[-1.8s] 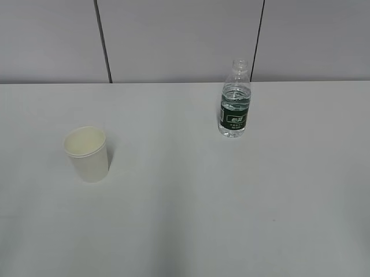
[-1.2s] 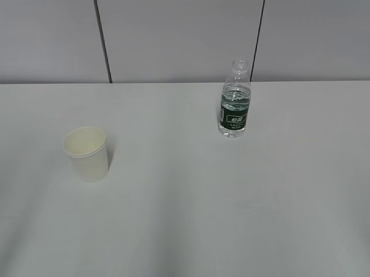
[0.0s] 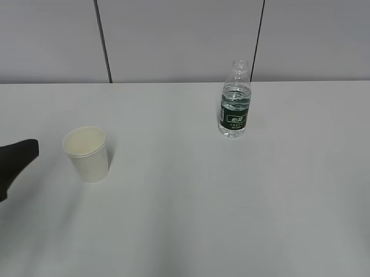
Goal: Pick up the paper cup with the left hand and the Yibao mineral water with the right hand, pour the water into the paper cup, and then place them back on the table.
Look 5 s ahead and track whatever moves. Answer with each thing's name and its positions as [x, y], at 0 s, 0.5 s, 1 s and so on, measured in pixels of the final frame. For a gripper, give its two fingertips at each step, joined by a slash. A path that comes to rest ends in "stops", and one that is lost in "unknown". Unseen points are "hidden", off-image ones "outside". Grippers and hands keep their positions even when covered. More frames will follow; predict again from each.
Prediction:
robot's left gripper: outside/[25, 145] [26, 155]/[59, 165] [46, 161]/[77, 171] [57, 157]/[90, 168] [69, 165]/[100, 176] [77, 157]/[108, 166] [77, 152]/[107, 160] [79, 151]/[107, 158] [82, 147]/[107, 153] [81, 149]/[107, 155] [81, 162]/[107, 168]

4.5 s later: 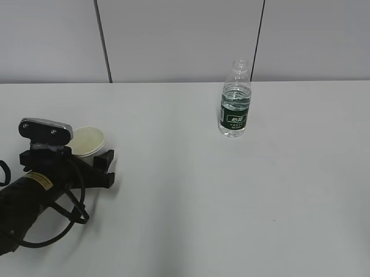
white paper cup: [87, 154] [87, 154] [87, 154] [87, 154] [86, 153] [86, 148] [88, 141] [92, 138] [94, 139] stops
robot's left gripper: [81, 149]/[107, 155] [81, 162]/[107, 168] [79, 150]/[106, 156] [80, 154]/[106, 160] [80, 154]/[106, 160] [83, 155]/[103, 159] [90, 145]/[110, 151] [93, 137]/[114, 145] [98, 141]/[118, 150] stops
robot's right gripper: outside outside outside outside outside outside outside outside outside outside [359, 90]/outside

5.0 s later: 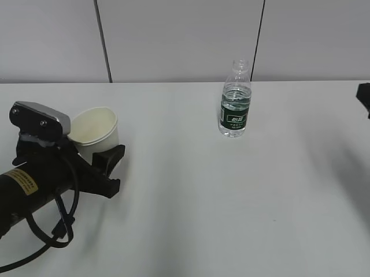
white paper cup: [95, 141] [95, 141] [95, 141] [95, 141] [95, 141] [95, 141] [96, 141] [98, 142] [101, 144] [106, 148] [112, 153]
clear water bottle with green label: [235, 100] [235, 100] [235, 100] [235, 100] [235, 100] [235, 100] [234, 100] [230, 100] [226, 100] [188, 90] [167, 88]
robot's left gripper: [98, 142]/[119, 151] [99, 142]/[119, 151] [99, 142]/[119, 151] [99, 142]/[119, 151] [99, 142]/[119, 151] [99, 142]/[119, 151] [99, 142]/[119, 151] [99, 142]/[119, 151] [104, 143]/[123, 153] [110, 147]/[129, 158] [116, 153]/[134, 165]
robot's right gripper: [359, 90]/outside [291, 115]/[320, 110] [246, 115]/[272, 107] [232, 114]/[260, 107] [222, 106]/[248, 102] [217, 105]/[240, 100] [217, 106]/[237, 101] [218, 106]/[235, 102] [211, 108]/[228, 102] [176, 97]/[192, 86] [152, 100]/[166, 84]

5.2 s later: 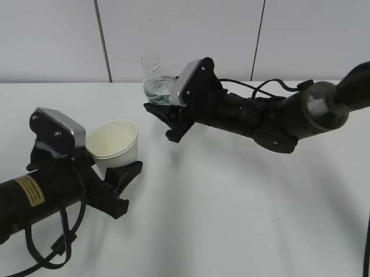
white paper cup: [114, 155] [118, 158] [123, 161] [126, 162] [128, 163] [131, 163] stops
clear water bottle with green label: [163, 90] [161, 94] [160, 97] stops
robot's left gripper: [118, 154]/[136, 167] [122, 157]/[139, 170] [129, 157]/[146, 171] [130, 160]/[147, 174] [133, 159]/[149, 173] [134, 162]/[150, 176] stops
robot's right gripper: [151, 103]/[164, 84] [148, 105]/[158, 82] [149, 106]/[157, 82] [150, 107]/[156, 81] [151, 107]/[155, 81] [152, 106]/[154, 81] [153, 105]/[154, 80] [155, 102]/[154, 79] stops

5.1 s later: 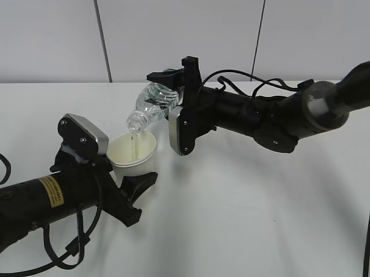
white paper cup: [132, 165] [132, 167] [132, 168] [132, 168] [132, 168] [132, 168] [132, 167] [127, 163] [115, 151] [100, 126] [94, 113]
clear water bottle with green label: [160, 98] [160, 97] [160, 96] [160, 96] [159, 96] [159, 95] [160, 94] [162, 89] [166, 79] [184, 73] [211, 82]
robot's left gripper: [135, 163]/[150, 177] [134, 166]/[149, 180] [134, 166]/[150, 180] [134, 166]/[150, 180] [135, 166]/[150, 180] [135, 166]/[150, 181] [135, 166]/[150, 181] [130, 163]/[147, 176] [118, 155]/[136, 165] [100, 129]/[120, 135] [98, 115]/[116, 120]
robot's right gripper: [156, 100]/[155, 77] [156, 99]/[156, 75] [157, 98]/[156, 75] [157, 98]/[156, 75] [157, 97]/[156, 74] [157, 96]/[156, 73] [157, 96]/[156, 73] [154, 97]/[158, 72] [155, 81]/[169, 60] [169, 84]/[187, 71] [200, 90]/[220, 83]

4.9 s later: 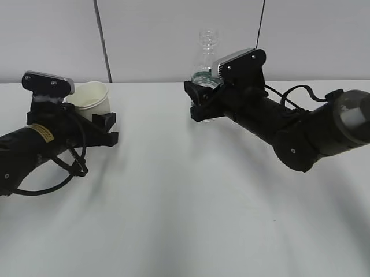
white paper cup: [90, 109] [108, 126] [109, 130] stops
clear water bottle with green label: [206, 78] [224, 93] [224, 93] [228, 92] [236, 94] [243, 102] [242, 106] stops
robot's left gripper: [93, 114]/[112, 118] [107, 129]/[124, 134] [108, 135]/[126, 141] [96, 143]/[122, 150] [69, 134]/[98, 140] [50, 100]/[83, 106] [44, 97]/[77, 103] [44, 97]/[77, 103] [44, 101]/[77, 107] [39, 118]/[73, 124] outside/[30, 197]
robot's right gripper: [193, 86]/[213, 77] [208, 100]/[228, 93] [208, 100]/[228, 93] [209, 99]/[229, 92] [229, 92]/[250, 88] [229, 106]/[249, 102] [225, 110]/[246, 106] [225, 119]/[249, 113] [233, 137]/[258, 132] [243, 118]/[270, 111] [314, 162]/[348, 150]

